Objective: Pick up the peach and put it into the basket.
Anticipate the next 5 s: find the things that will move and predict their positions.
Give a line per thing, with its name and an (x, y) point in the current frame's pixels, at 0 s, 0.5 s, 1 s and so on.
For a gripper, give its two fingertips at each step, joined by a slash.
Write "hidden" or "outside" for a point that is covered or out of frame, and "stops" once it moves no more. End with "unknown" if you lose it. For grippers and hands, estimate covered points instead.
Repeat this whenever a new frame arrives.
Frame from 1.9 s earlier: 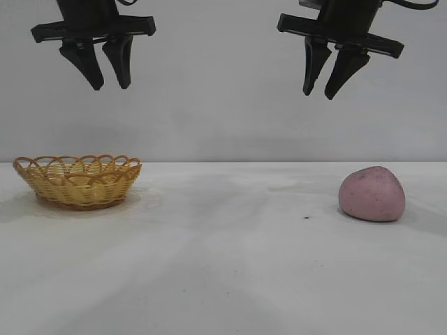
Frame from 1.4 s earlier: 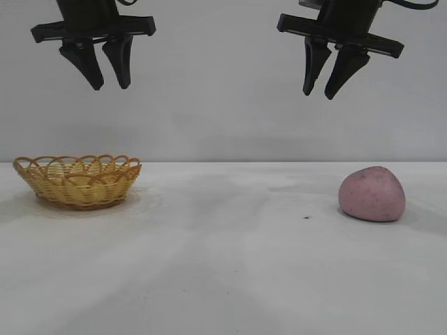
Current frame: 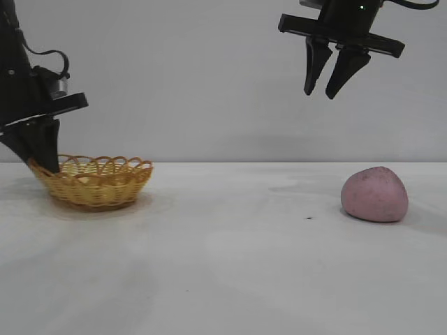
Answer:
yellow wicker basket: (93, 182) (159, 128) (171, 170) (158, 197) stops
pink peach: (372, 195) (372, 195) (372, 195) (372, 195) (372, 195) (372, 195) (372, 195) (372, 195) (372, 195) (372, 195) (378, 203)
robot's left gripper: (77, 162)/(77, 162) (117, 180)/(117, 180) (97, 204)/(97, 204) (87, 213)/(113, 194) (45, 162)/(72, 142) outside outside outside stops
robot's right gripper: (309, 102)/(321, 105) (310, 103)/(322, 105) (310, 103)/(323, 106) (310, 103)/(323, 106) (310, 103)/(323, 106) (309, 103)/(322, 106) (310, 104)/(322, 107) (311, 125)/(324, 127) (330, 133)/(343, 134) (353, 154)/(368, 154) (365, 207)/(367, 207)

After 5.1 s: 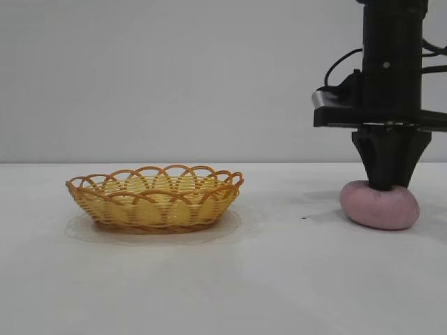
yellow wicker basket: (157, 199) (157, 199) (155, 199) (150, 200) (147, 201) stops
pink peach: (379, 205) (245, 126) (180, 114) (169, 154) (160, 187) stops
robot's right gripper: (326, 182)/(326, 182) (186, 87)/(186, 87) (148, 168)/(167, 169) (226, 81)/(257, 83) (399, 132)/(433, 130) (440, 108)/outside outside stops

